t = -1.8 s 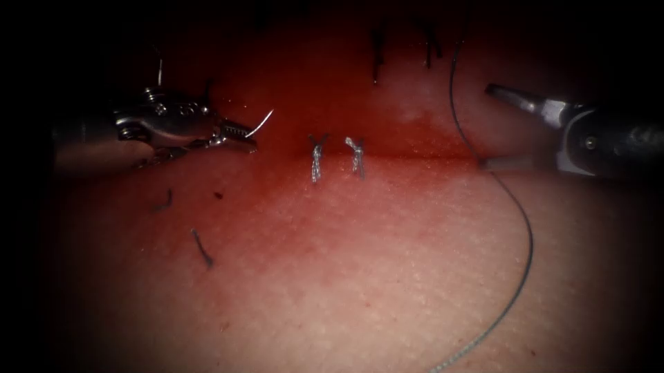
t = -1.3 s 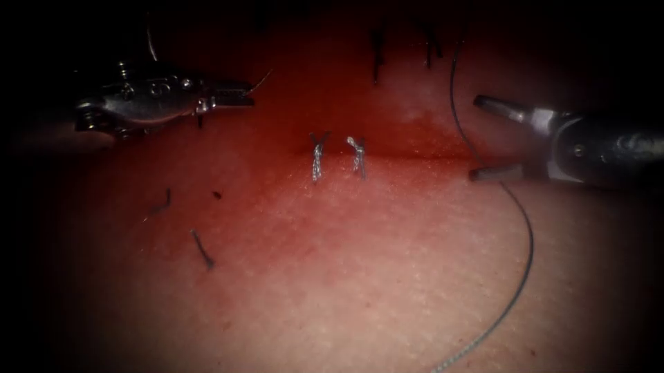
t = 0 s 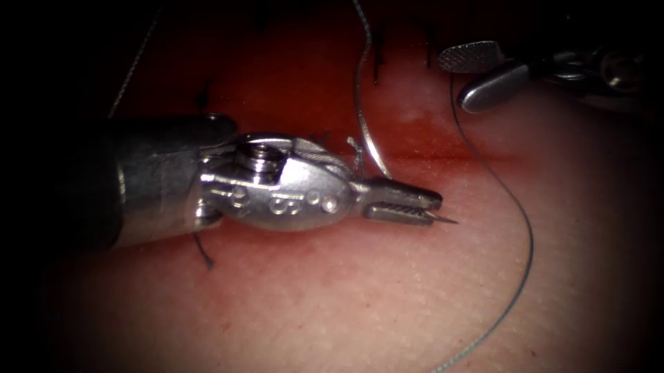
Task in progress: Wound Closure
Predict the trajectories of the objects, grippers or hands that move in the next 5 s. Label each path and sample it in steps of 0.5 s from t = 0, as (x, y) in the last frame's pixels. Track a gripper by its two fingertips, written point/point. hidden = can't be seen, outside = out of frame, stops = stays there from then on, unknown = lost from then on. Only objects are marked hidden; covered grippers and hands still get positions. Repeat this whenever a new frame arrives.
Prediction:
curved suture needle: (398, 184) (408, 194) (410, 193) (414, 162) (419, 131) (422, 103) (418, 87) (414, 86) (411, 100) (409, 101) (406, 106)
gray suture thread: (415, 166) (415, 166) (415, 166) (408, 166) (400, 166) (390, 166) (372, 165) (365, 161) (352, 161) (350, 162) (345, 166)
left gripper: (442, 199)/(434, 220) (447, 210)/(437, 231) (452, 213)/(442, 234) (434, 191)/(428, 209) (416, 169)/(415, 183) (403, 159)/(405, 170) (406, 185)/(409, 198) (398, 181)/(404, 204) (397, 198)/(405, 223) stops
right gripper: (440, 59)/(461, 106) (377, 83)/(402, 130) (338, 95)/(362, 141) (355, 76)/(370, 109) (372, 56)/(378, 78) (389, 36)/(387, 50) (398, 19)/(392, 38) (388, 23)/(383, 41) (381, 39)/(377, 60) (380, 43)/(376, 63) (377, 51)/(374, 70)

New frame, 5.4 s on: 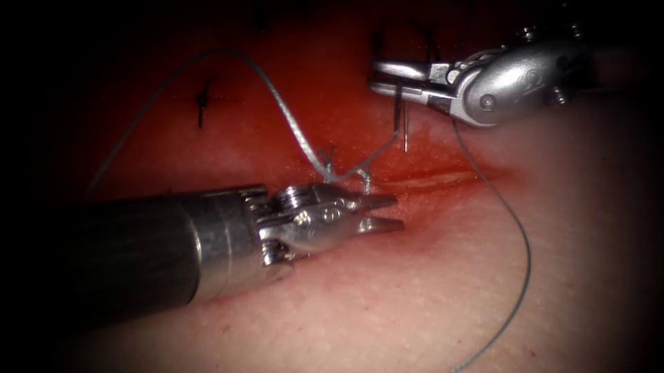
curved suture needle: (402, 118) (397, 141) (403, 133) (409, 125) (406, 120) (399, 124) (396, 146) (402, 178) (402, 151) (402, 145) (405, 140)
gray suture thread: (337, 173) (327, 195) (338, 183) (348, 171) (353, 166) (353, 166) (363, 166) (384, 161) (354, 178) stops
left gripper: (397, 200)/(404, 225) (396, 201)/(404, 226) (398, 204)/(405, 229) (400, 208)/(407, 233) (400, 210)/(408, 235) (393, 209)/(400, 235) (375, 207)/(381, 232) (375, 209)/(381, 234) (390, 191)/(387, 236) (410, 177)/(405, 223) (419, 186)/(419, 202)
right gripper: (372, 67)/(369, 85) (367, 99)/(365, 121) (375, 87)/(372, 108) (383, 74)/(379, 94) (382, 61)/(378, 80) (372, 55)/(369, 66) (364, 93)/(362, 108) (369, 135)/(368, 145) (400, 88)/(406, 106) (411, 77)/(419, 98) (415, 80)/(423, 102)

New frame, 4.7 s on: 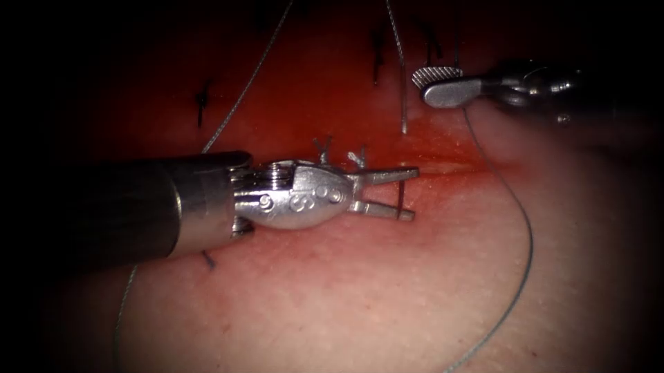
curved suture needle: (403, 145) (404, 150) (394, 194) (383, 158) (376, 78) (386, 79) (411, 124) (423, 136) (434, 138) (442, 139) (443, 136)
gray suture thread: (348, 181) (353, 183) (356, 186) (358, 189) stops
left gripper: (418, 172)/(414, 217) (419, 196)/(419, 214) (405, 232)/(405, 249) (394, 195)/(394, 215) (393, 119)/(395, 143) (403, 121)/(407, 146) (429, 179)/(433, 200) (433, 182)/(440, 227) (428, 170)/(441, 258) (419, 163)/(432, 254) (404, 164)/(409, 198)
right gripper: (413, 77)/(422, 97) (416, 80)/(425, 108) (412, 103)/(430, 148) (425, 131)/(445, 177) (447, 147)/(463, 180) (448, 133)/(462, 152) (433, 128)/(438, 138) (421, 129)/(421, 137) (413, 126)/(413, 132) (408, 113)/(407, 122) (407, 89)/(406, 102)

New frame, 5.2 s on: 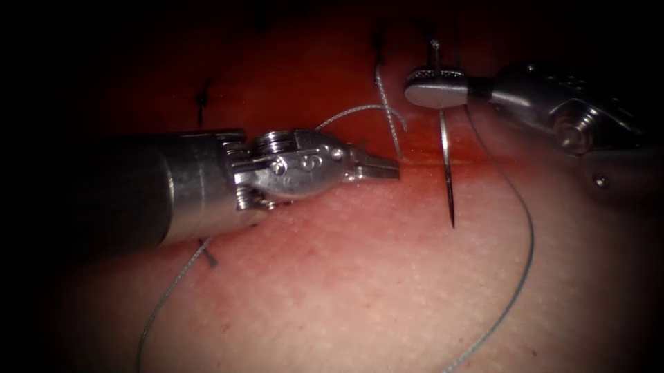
curved suture needle: (444, 135) (434, 129) (425, 124) (416, 121) (408, 131) (400, 141) (399, 148) (400, 148) (402, 145) (403, 142) (405, 138)
left gripper: (398, 165)/(399, 175) (397, 170)/(396, 180) (396, 174)/(392, 185) (395, 178)/(389, 190) (395, 175)/(390, 193) (394, 172)/(390, 196) (391, 178)/(391, 207) (387, 214)/(390, 246) (387, 232)/(391, 262) (390, 228)/(394, 254) (392, 227)/(396, 251)
right gripper: (407, 79)/(406, 94) (404, 64)/(401, 81) (402, 48)/(396, 67) (397, 40)/(390, 59) (387, 56)/(381, 76) (377, 73)/(372, 93) (374, 83)/(368, 104) (376, 83)/(370, 104) (379, 80)/(373, 102) (382, 77)/(377, 98) (384, 72)/(379, 93)

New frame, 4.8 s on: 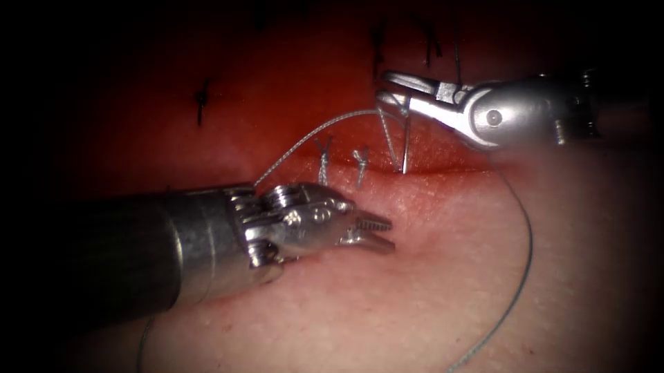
curved suture needle: (405, 140) (405, 136) (402, 133) (401, 132) (399, 132) (395, 140) (391, 149) (398, 150) (405, 150) (410, 150) (413, 147)
left gripper: (391, 225)/(395, 250) (392, 231)/(396, 254) (393, 231)/(397, 253) (394, 232)/(397, 253) (393, 233)/(396, 254) (384, 235)/(387, 255) (371, 233)/(372, 254) (378, 224)/(376, 251) (385, 214)/(381, 247) (394, 200)/(388, 240) (414, 169)/(411, 216)
right gripper: (384, 76)/(379, 96) (384, 66)/(379, 87) (381, 62)/(376, 80) (374, 67)/(370, 82) (371, 74)/(369, 87) (368, 89)/(367, 103) (367, 111)/(366, 124) (384, 120)/(386, 138) (401, 129)/(406, 152) (418, 136)/(425, 165) (431, 140)/(439, 171)

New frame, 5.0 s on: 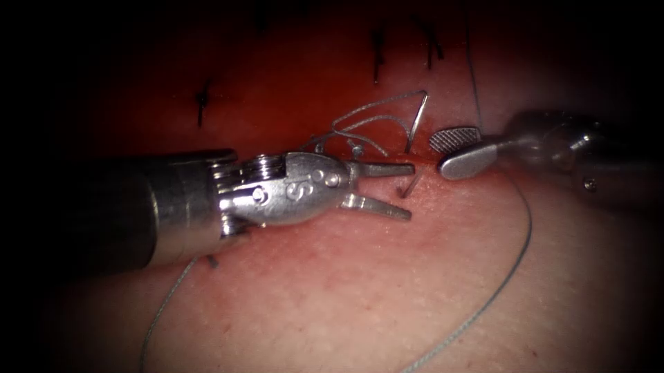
curved suture needle: (413, 147) (403, 156) (394, 202) (396, 265) (375, 318) (349, 325) (330, 315) (280, 294) (197, 260) (168, 241) (136, 196)
gray suture thread: (357, 195) (355, 195) (354, 197) (350, 197) (347, 197) (343, 199) (348, 207) (351, 197) (350, 168) (337, 178) (329, 166)
left gripper: (414, 169)/(411, 216) (412, 184)/(413, 202) (408, 232)/(407, 252) (412, 295)/(408, 316) (379, 356)/(370, 372) (330, 372)/(322, 372) outside outside (216, 301)/(215, 337) (186, 283)/(185, 320) (131, 229)/(131, 261)
right gripper: (431, 140)/(439, 171) (446, 147)/(458, 184) (437, 154)/(453, 207) (436, 157)/(452, 218) (419, 173)/(436, 244) (398, 156)/(404, 229) (383, 168)/(383, 233) (381, 194)/(377, 239) (384, 244)/(386, 267) (339, 305)/(358, 372) (384, 192)/(399, 267)

